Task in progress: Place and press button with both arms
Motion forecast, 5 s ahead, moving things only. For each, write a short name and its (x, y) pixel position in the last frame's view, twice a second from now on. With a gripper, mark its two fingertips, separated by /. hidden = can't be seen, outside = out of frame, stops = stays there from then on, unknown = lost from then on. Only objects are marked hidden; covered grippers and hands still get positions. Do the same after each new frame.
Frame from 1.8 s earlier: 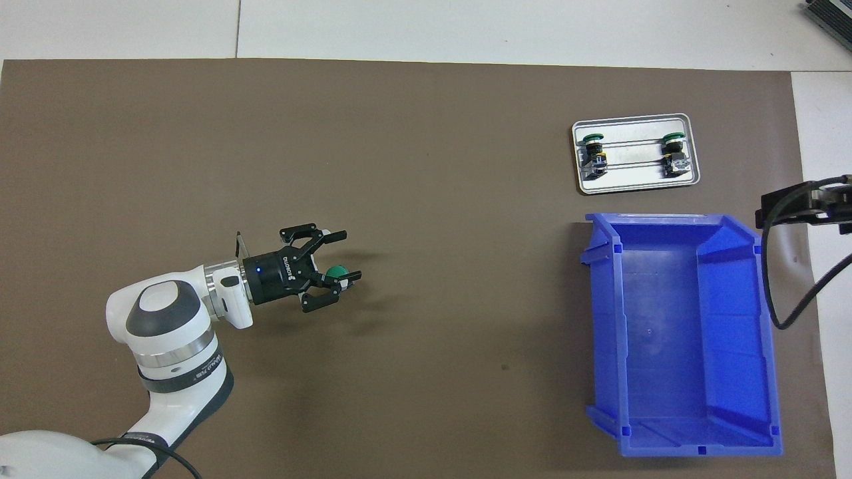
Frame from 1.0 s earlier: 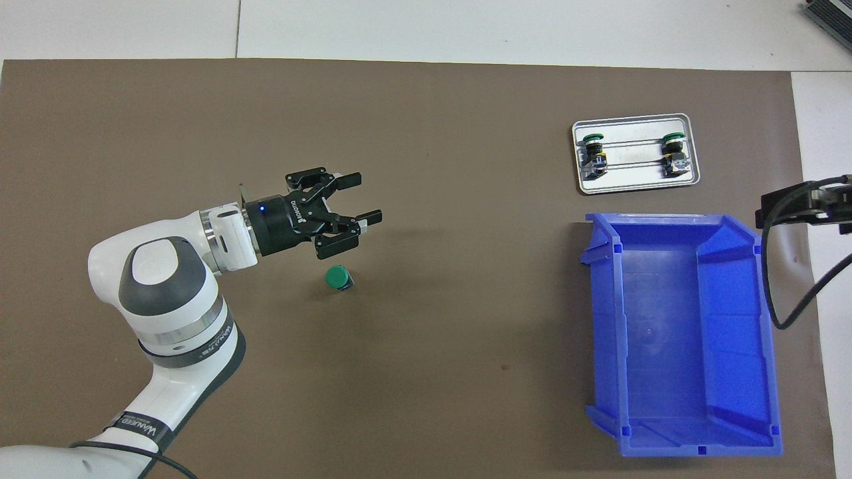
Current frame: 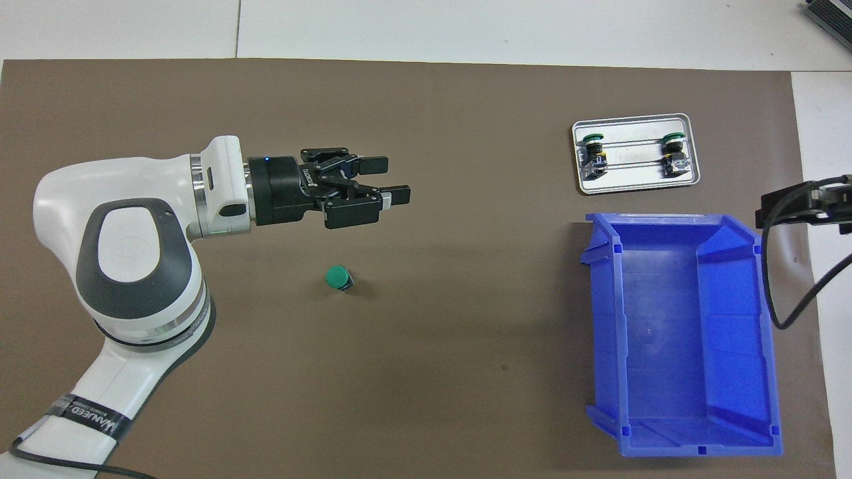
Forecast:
robot's left gripper: (406, 191)/(385, 164) (383, 219)/(357, 190) (346, 247)/(309, 220) (345, 264)/(288, 245) (349, 283)/(316, 280) (338, 256)/(331, 256) (333, 256)/(332, 256) (332, 266)/(332, 265) (332, 273)/(332, 273) stops

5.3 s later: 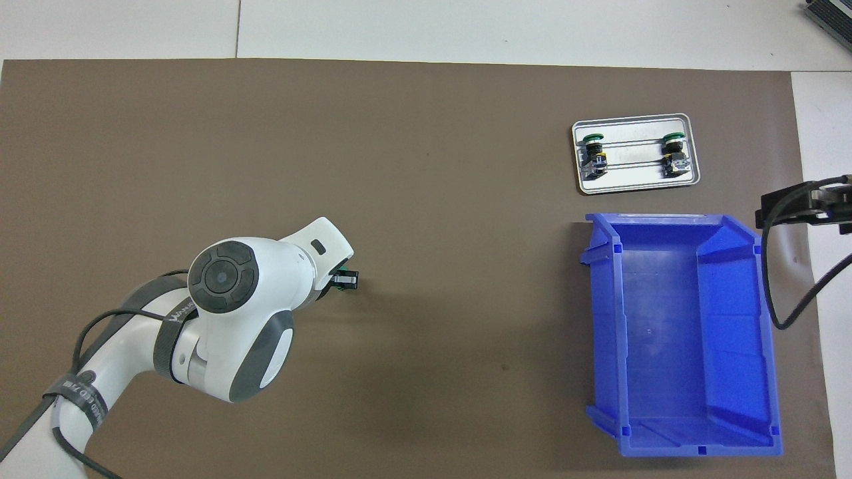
robot's left gripper: (334, 274)/(334, 274) (337, 263)/(337, 263) (295, 222)/(291, 222) (191, 204)/(188, 204) (146, 191)/(143, 190) (111, 207)/(106, 206) (70, 215)/(39, 213) (65, 210)/outside (65, 211)/outside (74, 210)/outside (82, 216)/(5, 208)
robot's right gripper: (841, 225)/(762, 220) (841, 225)/(762, 220) (841, 225)/(762, 220) (841, 225)/(762, 220) (833, 224)/(755, 221) (772, 225)/(697, 216) (569, 235)/(510, 208) (423, 263)/(380, 230) (363, 286)/(323, 255) (361, 296)/(323, 267) (363, 301)/(326, 273)

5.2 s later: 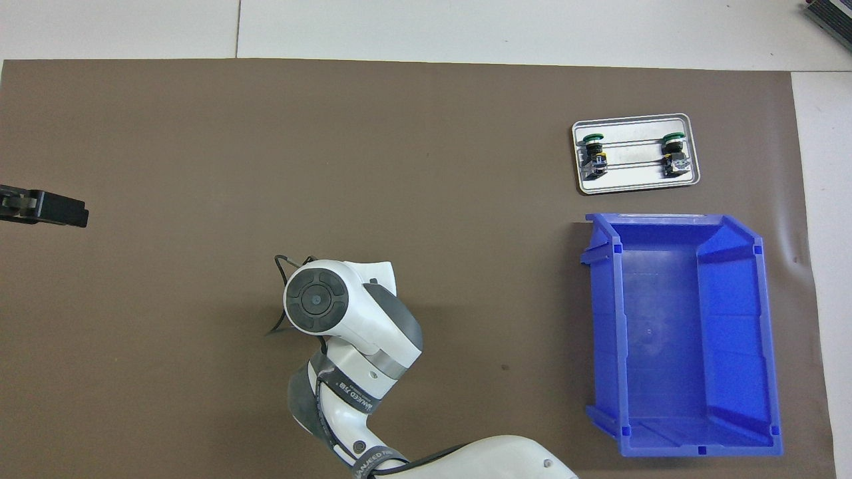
green push button: hidden hidden hidden hidden hidden (693, 249) (677, 268) (660, 270) (648, 273) stops
robot's left gripper: (79, 217)/(1, 210) (71, 212)/outside (86, 188)/(11, 182) (97, 195)/(26, 190) (91, 210)/(19, 204) stops
robot's right gripper: (364, 301)/(327, 274) (355, 292)/(337, 279) (368, 276)/(349, 264) (465, 236)/(440, 227) (626, 224)/(597, 221) (698, 259)/(673, 262) (682, 276)/(659, 279) (667, 275)/(645, 277) (658, 276)/(624, 277) (705, 265)/(655, 265) (783, 235)/(721, 232)

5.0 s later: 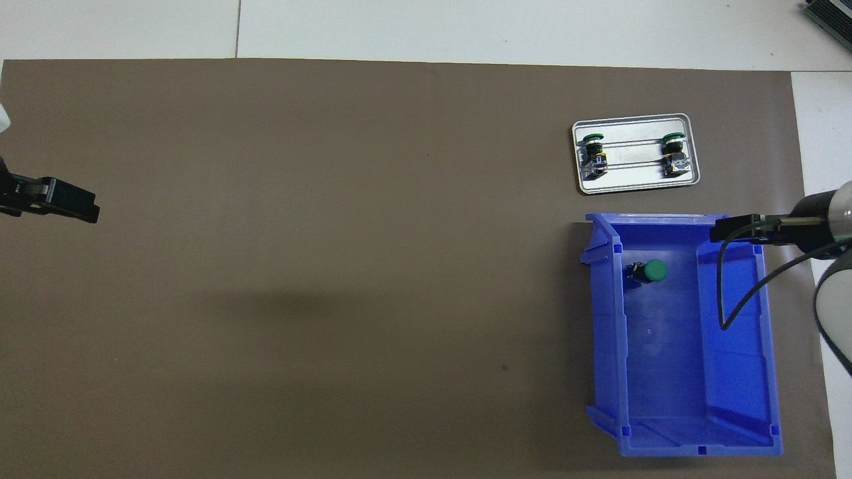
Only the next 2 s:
robot's right gripper: (784, 234)/(722, 231) outside/(789, 214) outside/(778, 215) outside/(779, 226) outside/(775, 227)

